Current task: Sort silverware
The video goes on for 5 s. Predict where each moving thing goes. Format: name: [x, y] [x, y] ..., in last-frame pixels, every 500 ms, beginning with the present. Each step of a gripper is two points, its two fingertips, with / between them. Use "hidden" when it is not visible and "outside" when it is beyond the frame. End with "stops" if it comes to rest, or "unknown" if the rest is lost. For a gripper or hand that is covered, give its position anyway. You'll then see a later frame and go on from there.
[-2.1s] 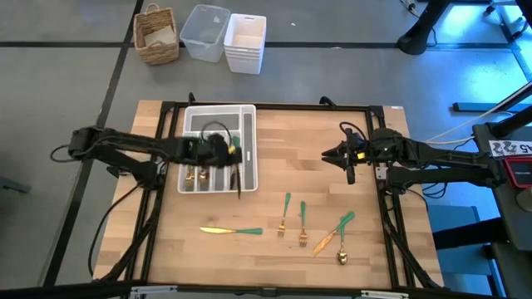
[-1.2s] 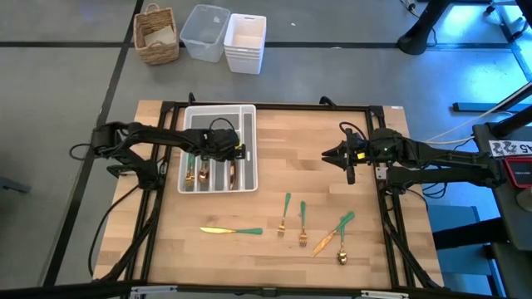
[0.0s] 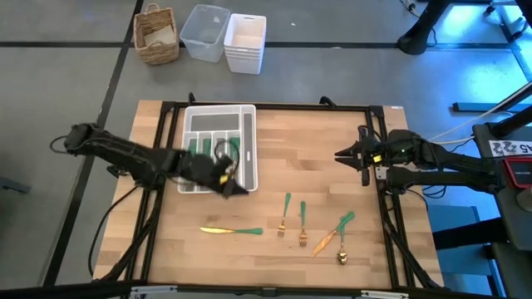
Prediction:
robot's left gripper: [247, 191]/[248, 193] [244, 233]/[246, 235] [245, 229]/[246, 234] [237, 226]/[237, 232] [239, 227]/[238, 232] [238, 228]/[237, 234] [237, 222]/[237, 224] [239, 223]/[239, 224] [244, 224]/[244, 225] [246, 225]/[246, 225] [245, 228]/[246, 230]

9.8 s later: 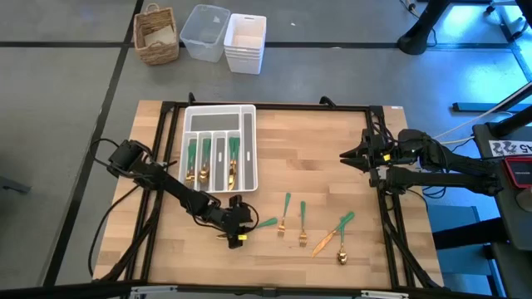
green-handled gold knife: [247, 228] [247, 228] [246, 225] [244, 221] [240, 217] [239, 215] [239, 215] [241, 216] [244, 218] [247, 220] [252, 221]
robot's left gripper: [253, 223]/[253, 229] [252, 224]/[252, 231] [248, 219]/[248, 226] [238, 211]/[239, 217] [240, 211]/[240, 218] [243, 211]/[243, 218] [243, 214]/[242, 220] [243, 217]/[243, 219] [246, 218]/[246, 219] [250, 220]/[250, 221] [256, 221]/[256, 222]

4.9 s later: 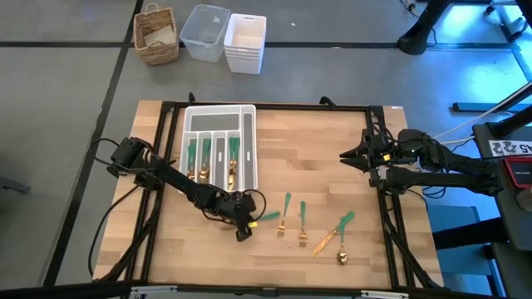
green-handled gold knife: [250, 222] [260, 218] [273, 209] [276, 206] stops
green-handled gold fork: [284, 215] [284, 215] [285, 219] [285, 222] [284, 225] stops
robot's left gripper: [254, 221]/[254, 222] [264, 217]/[264, 218] [260, 188]/[260, 188] [243, 170]/[243, 170] [243, 170]/[243, 170] [230, 162]/[230, 162] [188, 156]/[188, 156] stops
robot's right gripper: [340, 161]/[339, 156] [340, 161]/[339, 156] [340, 161]/[339, 157] [340, 161]/[339, 157] [339, 159]/[339, 156] [326, 165]/[327, 164] [290, 182]/[291, 181] [288, 205]/[292, 204] [295, 227]/[299, 226] [302, 234]/[307, 234] [302, 228]/[306, 228]

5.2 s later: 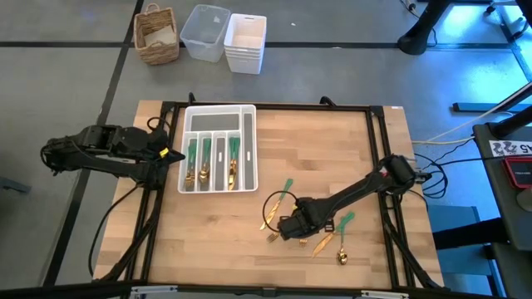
green-handled gold fork: [303, 224] [302, 224] [293, 220] [260, 202] [207, 167] [210, 157] stops
robot's left gripper: [185, 157]/[185, 157] [185, 157]/[185, 157] [184, 158]/[184, 158] [185, 158]/[185, 158] [192, 147]/[191, 147] [205, 143]/[204, 147] [217, 147]/[214, 157] [202, 144]/[198, 152] [221, 153]/[217, 160] [217, 156]/[217, 157] [218, 156]/[218, 156]
robot's right gripper: [301, 229]/[306, 229] [303, 230]/[306, 230] [296, 231]/[296, 231] [260, 206]/[260, 206] [209, 179]/[209, 179] [209, 157]/[208, 156] [212, 165]/[212, 164] [213, 167]/[213, 166] [213, 166]/[212, 166] [213, 166]/[212, 166] [210, 161]/[209, 159]

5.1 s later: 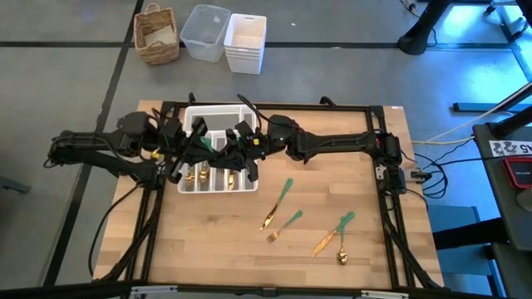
green-handled gold fork: [214, 157] [192, 145] [180, 148] [186, 159] [190, 165] stops
robot's left gripper: [217, 155]/[217, 155] [196, 143]/[196, 143] [186, 145]/[186, 145] [182, 149]/[182, 149] [193, 164]/[193, 164] [191, 163]/[192, 163] [189, 159]/[191, 159] [192, 153]/[196, 153] [197, 151]/[200, 150] [189, 146]/[193, 145] [208, 130]/[210, 130]
robot's right gripper: [210, 161]/[209, 158] [211, 158]/[210, 154] [220, 143]/[218, 139] [239, 137]/[236, 133] [265, 139]/[266, 135] [265, 157]/[266, 152] [264, 180]/[264, 175] [267, 183]/[267, 177] [266, 180]/[266, 175] [266, 180]/[266, 174] [274, 183]/[274, 178]

